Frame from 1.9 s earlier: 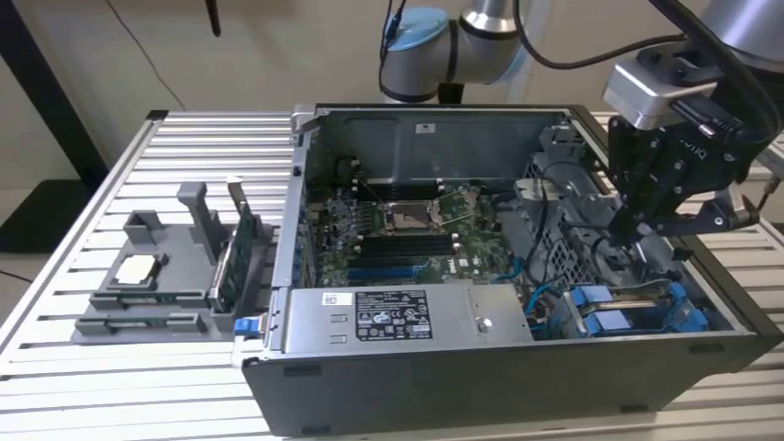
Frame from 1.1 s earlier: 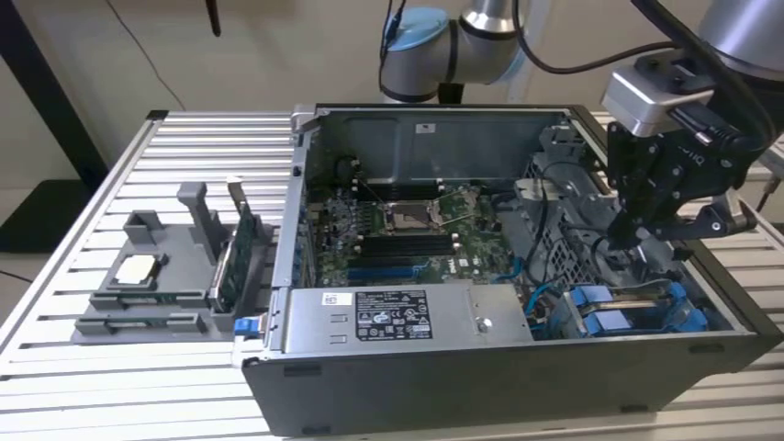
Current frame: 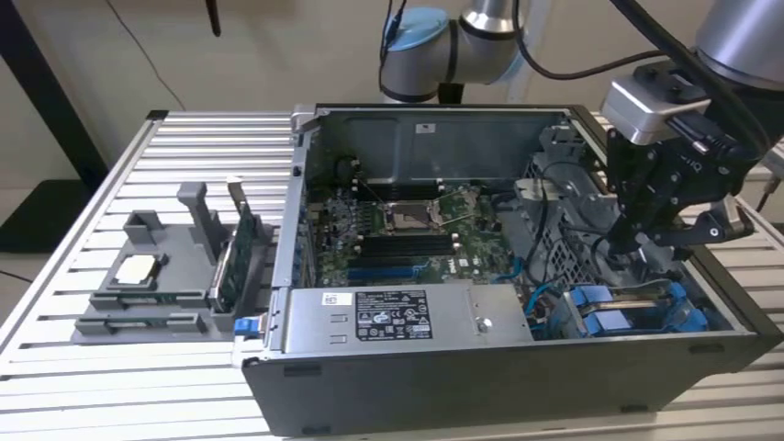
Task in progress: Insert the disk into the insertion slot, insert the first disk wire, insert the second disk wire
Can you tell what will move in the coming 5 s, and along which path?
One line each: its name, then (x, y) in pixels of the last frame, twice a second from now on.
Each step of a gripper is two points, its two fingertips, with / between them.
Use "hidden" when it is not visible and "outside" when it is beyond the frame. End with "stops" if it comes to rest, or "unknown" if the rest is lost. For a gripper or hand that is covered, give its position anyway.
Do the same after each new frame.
gripper: (618, 240)/(624, 247) (621, 242)/(627, 249) (627, 244)/(634, 252) (635, 246)/(641, 254) (641, 249)/(647, 257) (645, 251)/(651, 258) (648, 253)/(654, 260) (651, 255)/(657, 263) stops

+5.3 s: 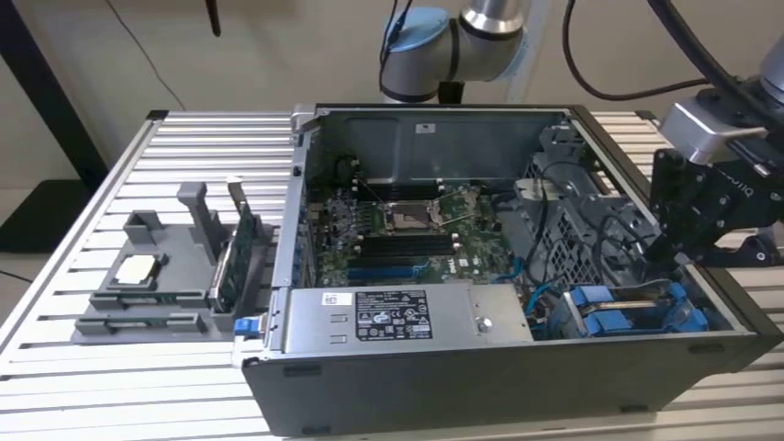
gripper: (655, 259)/(661, 267) (656, 261)/(662, 269) (659, 268)/(664, 276) (656, 274)/(662, 282) stops

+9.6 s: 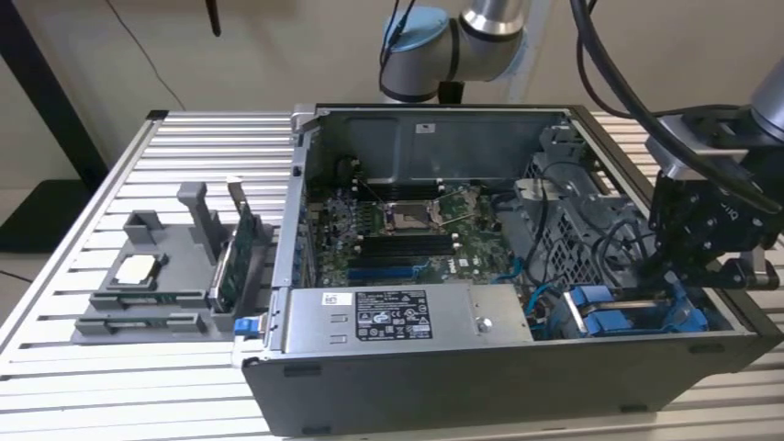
gripper: (650, 277)/(654, 285) (649, 278)/(654, 286) (647, 279)/(652, 287) (645, 280)/(651, 289) (644, 278)/(652, 292) (643, 276)/(654, 293) (646, 270)/(658, 291) (649, 265)/(662, 286) (653, 260)/(666, 281) (656, 256)/(670, 277) (660, 252)/(673, 273)

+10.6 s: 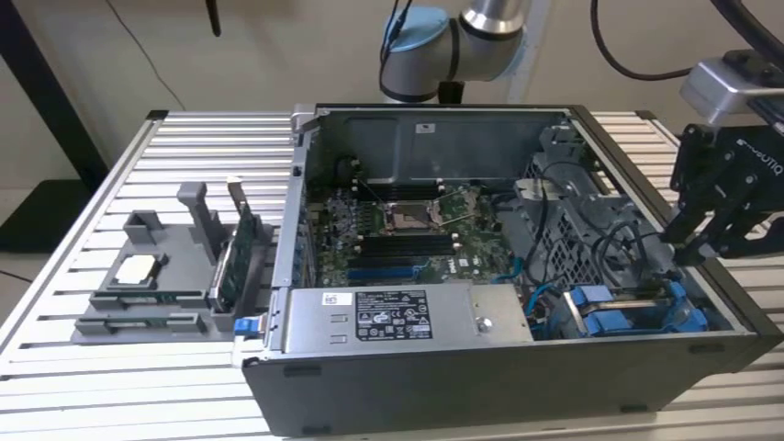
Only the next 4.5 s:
gripper: (671, 240)/(685, 261) (680, 238)/(695, 259) (687, 238)/(702, 259) (683, 239)/(698, 260) (677, 240)/(691, 260) (678, 242)/(690, 258) (680, 245)/(687, 255) stops

